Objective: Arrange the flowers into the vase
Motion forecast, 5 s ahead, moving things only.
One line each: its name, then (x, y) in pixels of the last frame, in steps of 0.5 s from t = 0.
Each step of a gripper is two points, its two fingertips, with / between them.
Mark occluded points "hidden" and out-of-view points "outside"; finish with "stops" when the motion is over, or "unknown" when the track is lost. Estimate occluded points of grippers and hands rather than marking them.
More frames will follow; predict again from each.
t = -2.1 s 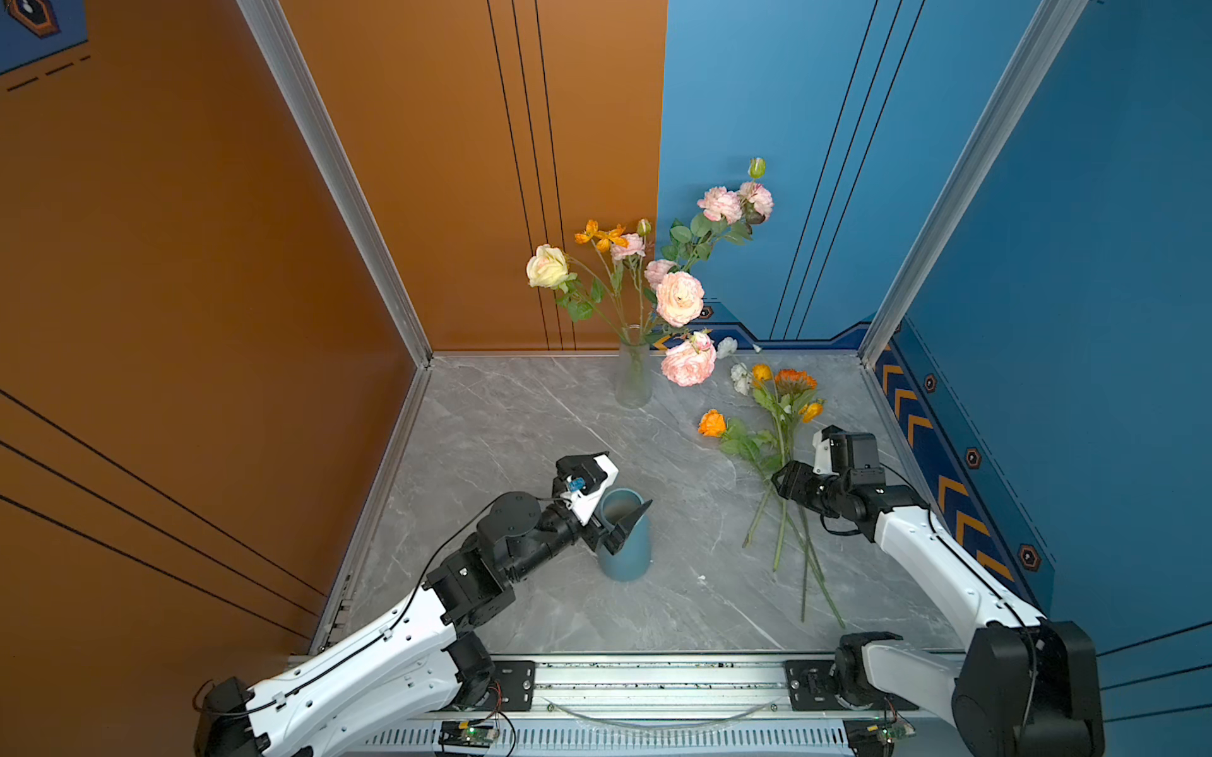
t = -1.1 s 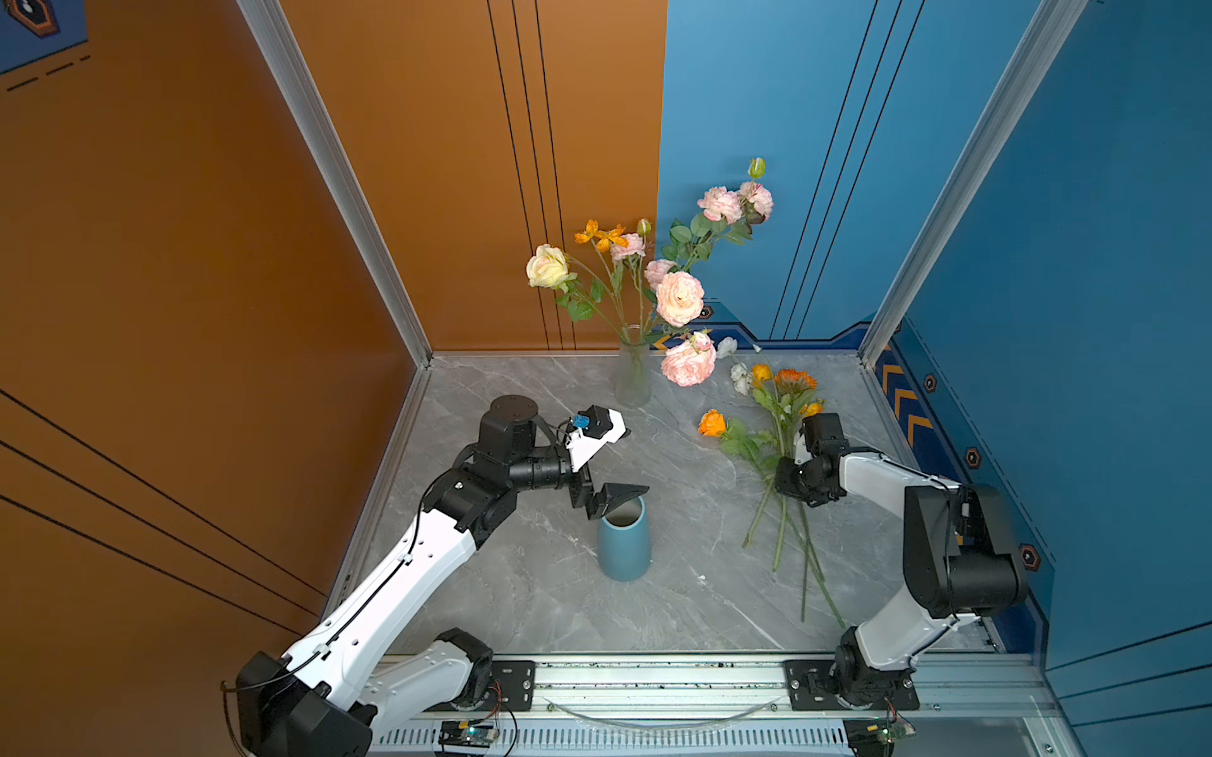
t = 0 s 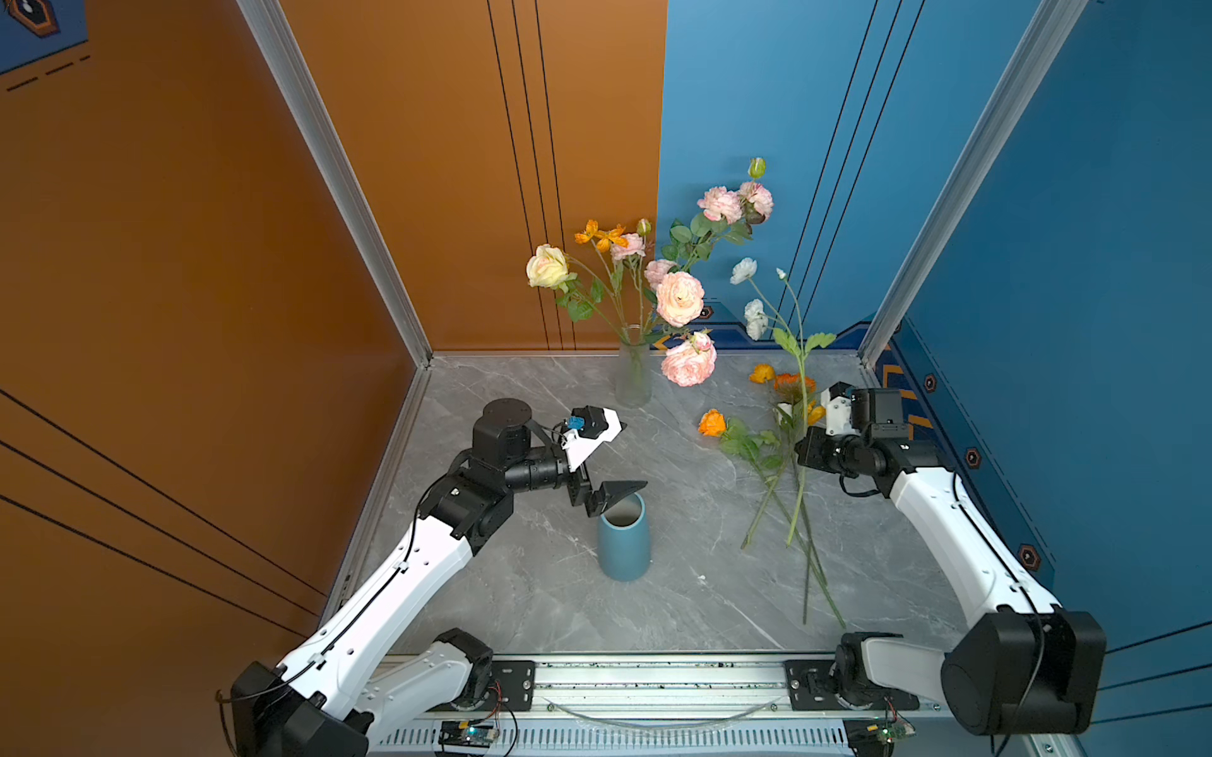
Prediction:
white poppy spray: (782, 360) (850, 312) (735, 246) (545, 250) (473, 305) (467, 380) (481, 416) (487, 435) (485, 438) (492, 416) (487, 433)
robot's left gripper: (625, 427)/(644, 482) (603, 449)/(623, 512) (576, 500)/(600, 559) (573, 503)/(598, 560) (572, 503)/(598, 559) (571, 502)/(598, 558) (573, 502)/(599, 557) (573, 502)/(600, 556) (586, 508)/(609, 562) (681, 504)/(690, 571) (690, 517)/(694, 583)
robot's right gripper: (798, 447)/(800, 448) (825, 443)/(827, 443) (759, 425)/(761, 424) (634, 424)/(635, 422) (588, 438)/(590, 436) (595, 485)/(596, 482) (602, 498)/(606, 492) (603, 504)/(621, 480) (736, 440)/(775, 443) (801, 494)/(825, 506) (797, 484)/(810, 487)

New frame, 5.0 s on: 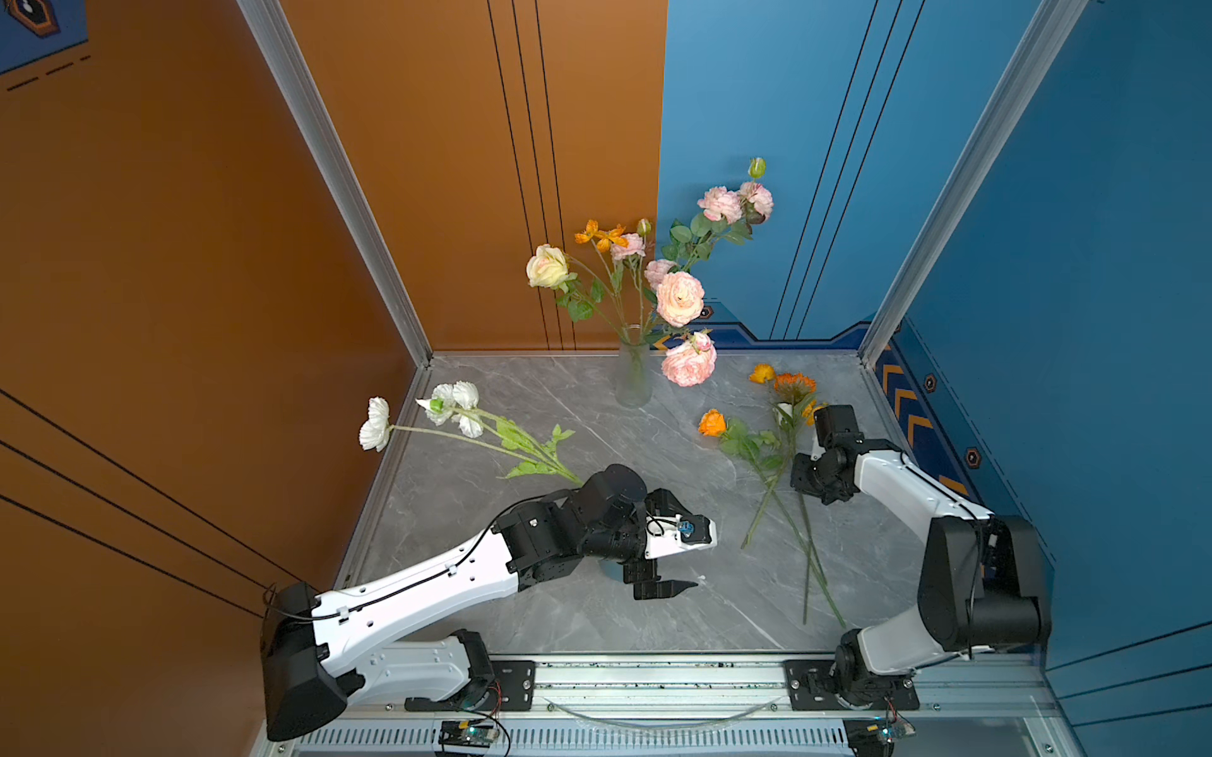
orange gerbera: (799, 450) (799, 450) (803, 445) (815, 420) (843, 365) (845, 326) (740, 314) (708, 345) (676, 376) (644, 407) (627, 410)
robot's left gripper: (690, 517)/(694, 583) (687, 513)/(692, 579) (686, 512)/(691, 578) (686, 513)/(692, 578) (671, 502)/(679, 573) (588, 509)/(611, 579) (580, 512)/(606, 576) stops
robot's right gripper: (797, 484)/(810, 487) (793, 473)/(798, 474) (798, 465)/(799, 465) (798, 448)/(799, 448) (802, 423)/(803, 423) (765, 398)/(766, 398) (674, 388)/(675, 388) (655, 393)/(657, 392) (613, 459)/(615, 457) (613, 472)/(619, 468) (608, 485)/(632, 469)

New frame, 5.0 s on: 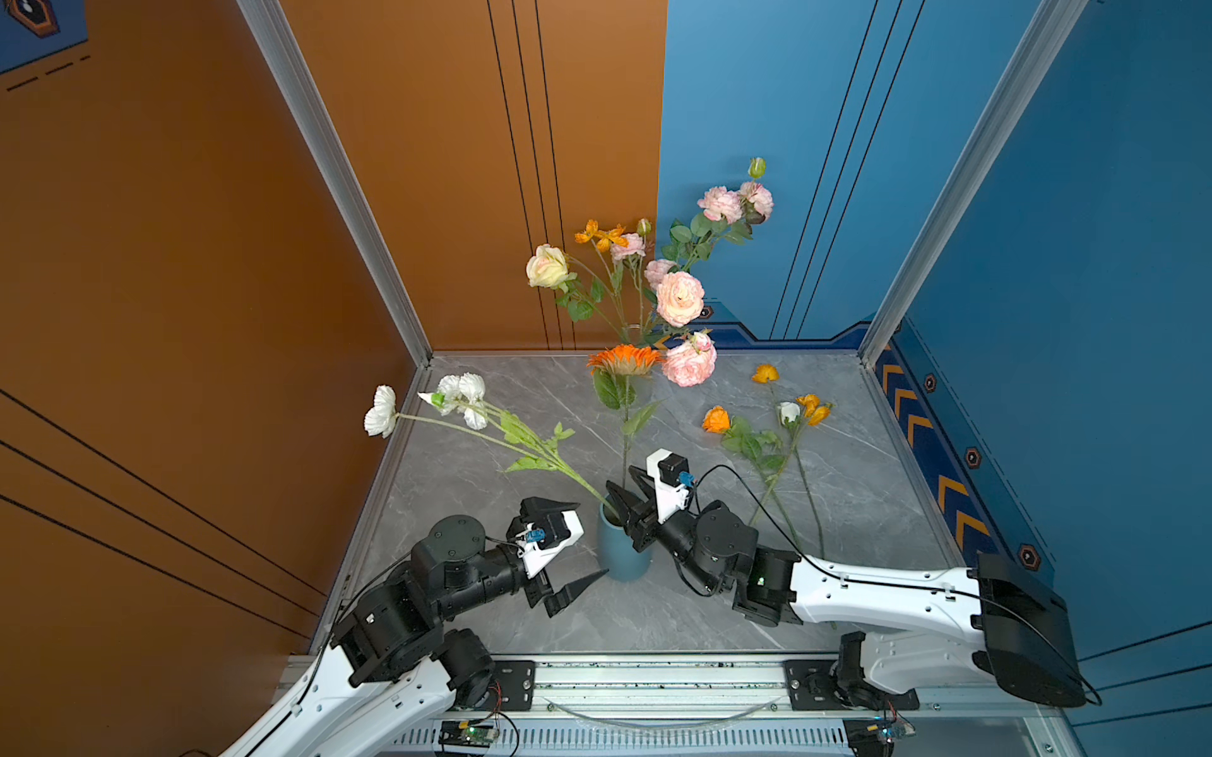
orange gerbera: (625, 411) (650, 403) stops
orange poppy spray: (782, 435) (782, 435) (782, 435) (782, 435) (782, 435) (782, 435) (781, 432) (781, 422) (818, 399) (874, 325) (831, 276)
robot's left gripper: (580, 507)/(606, 569) (594, 513)/(616, 576) (648, 509)/(657, 578) (674, 497)/(681, 563) (672, 499)/(680, 564) (672, 499)/(680, 564) (671, 498)/(680, 564) (671, 498)/(679, 564) (671, 498)/(679, 564) (635, 486)/(649, 557) (579, 496)/(606, 560)
robot's right gripper: (608, 484)/(630, 470) (652, 485)/(692, 464) (766, 469)/(800, 481) (782, 481)/(803, 496) (773, 474)/(786, 484) (767, 476)/(777, 483) (770, 478)/(773, 480) (778, 465)/(780, 466) (811, 462)/(813, 463) (833, 429)/(835, 430) (779, 400)/(781, 400)

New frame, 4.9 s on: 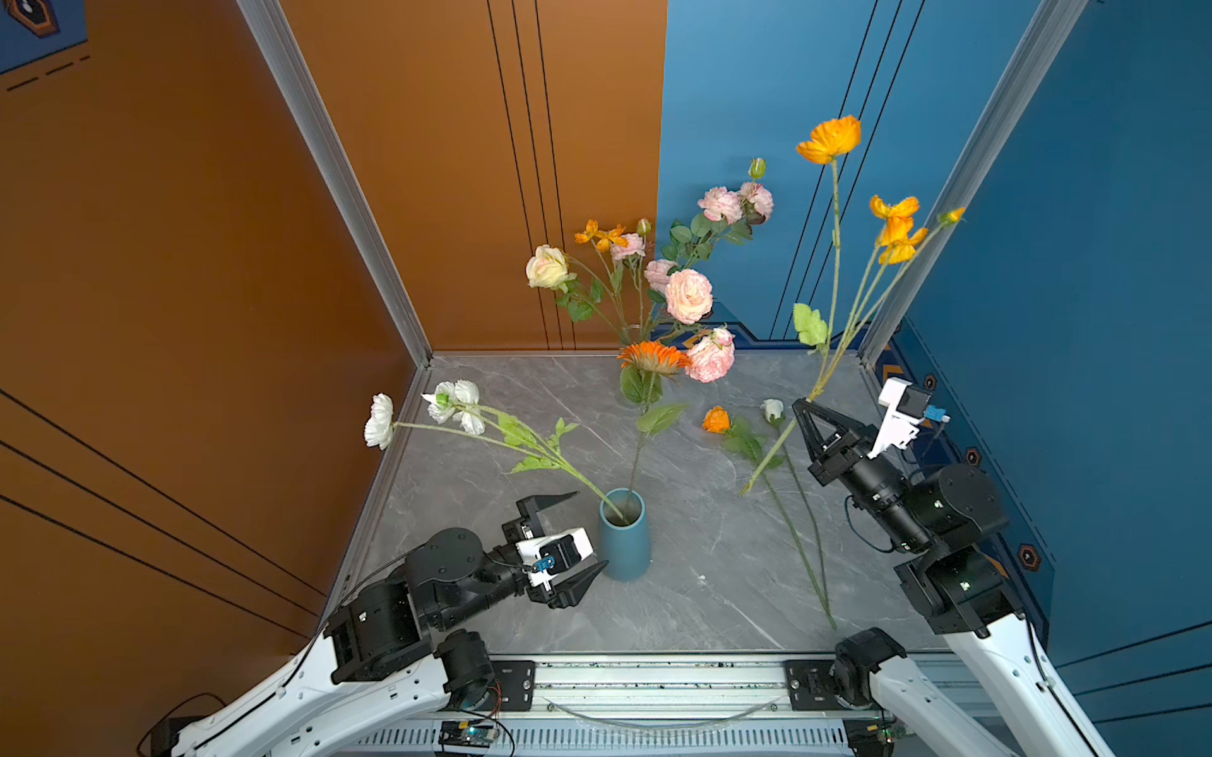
orange poppy spray: (852, 274) (695, 290) (618, 328) (578, 358) (573, 368) (575, 380) (586, 407) (597, 416) stops
robot's left gripper: (580, 495)/(606, 560) (579, 494)/(607, 555) (575, 495)/(604, 556) (575, 495)/(604, 557) (575, 495)/(604, 556) (575, 495)/(604, 557) (577, 496)/(604, 558) (580, 499)/(607, 562) (638, 511)/(650, 580) (672, 506)/(679, 575) (672, 507)/(679, 576)
robot's right gripper: (795, 402)/(797, 402) (685, 430)/(687, 427) (624, 447)/(626, 445) (619, 457)/(621, 454) (616, 463)/(618, 461) (617, 474)/(620, 472) (616, 485)/(628, 474) (627, 492)/(656, 465) (774, 462)/(810, 469) (766, 495)/(784, 494) (773, 502)/(787, 501)

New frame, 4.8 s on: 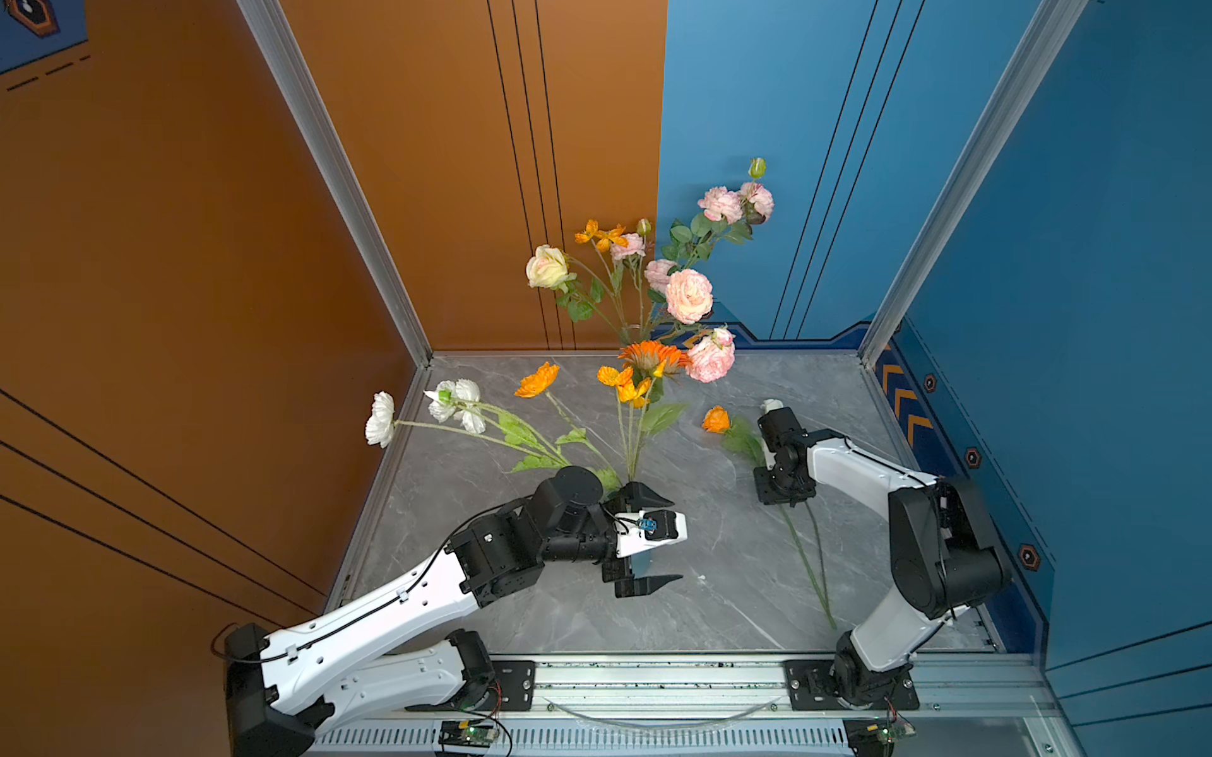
white poppy spray: (487, 430) (487, 430) (487, 430) (487, 430) (487, 430) (487, 430) (487, 430) (487, 430) (489, 430) (489, 441) (483, 460)
yellow-orange rose: (763, 477) (765, 477) (757, 466) (795, 418) (851, 359) (803, 334) (743, 356) (706, 389) (699, 400) (702, 408) (712, 437)
robot's left gripper: (672, 507)/(679, 575) (670, 506)/(678, 574) (666, 504)/(674, 573) (651, 498)/(663, 570) (601, 502)/(622, 571) (591, 498)/(616, 565) stops
robot's right gripper: (766, 497)/(782, 495) (776, 502)/(785, 502) (771, 491)/(772, 490) (785, 455)/(786, 455) (818, 415)/(819, 416) (741, 397)/(742, 397) (689, 419)/(691, 418) (665, 454)/(667, 454) (657, 472)/(659, 472) (647, 468)/(655, 468) (627, 483)/(666, 476)

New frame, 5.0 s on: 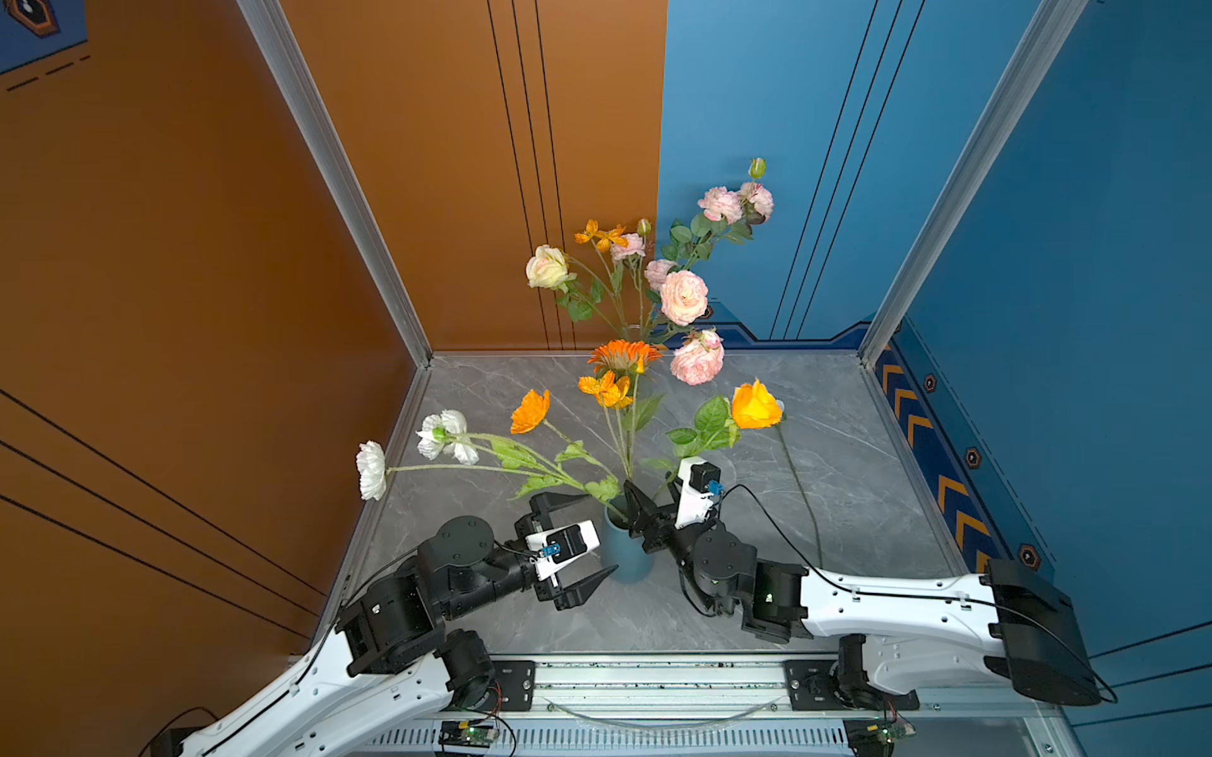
yellow-orange rose: (712, 437) (716, 448) (720, 455) (719, 450) (718, 445) (720, 447) (716, 439) (720, 449) (718, 446) (716, 450) (715, 464)
white rose: (799, 483) (799, 483) (799, 483) (799, 483) (799, 483) (799, 483) (793, 483) (809, 443) (807, 396) (783, 369) (727, 365)
robot's left gripper: (591, 497)/(616, 564) (598, 500)/(620, 567) (611, 509)/(629, 576) (628, 509)/(644, 577) (634, 506)/(651, 570) (631, 500)/(649, 565) (630, 500)/(648, 565) (624, 498)/(643, 565) (600, 501)/(622, 570) (585, 511)/(609, 579) (577, 509)/(604, 575)
robot's right gripper: (627, 483)/(666, 476) (656, 503)/(702, 489) (749, 489)/(789, 493) (802, 492)/(827, 501) (791, 478)/(808, 481) (791, 471)/(798, 472) (790, 473)/(791, 473) (810, 437)/(812, 437) (807, 413)/(809, 413) (781, 415)/(784, 414) (759, 423)/(761, 421)

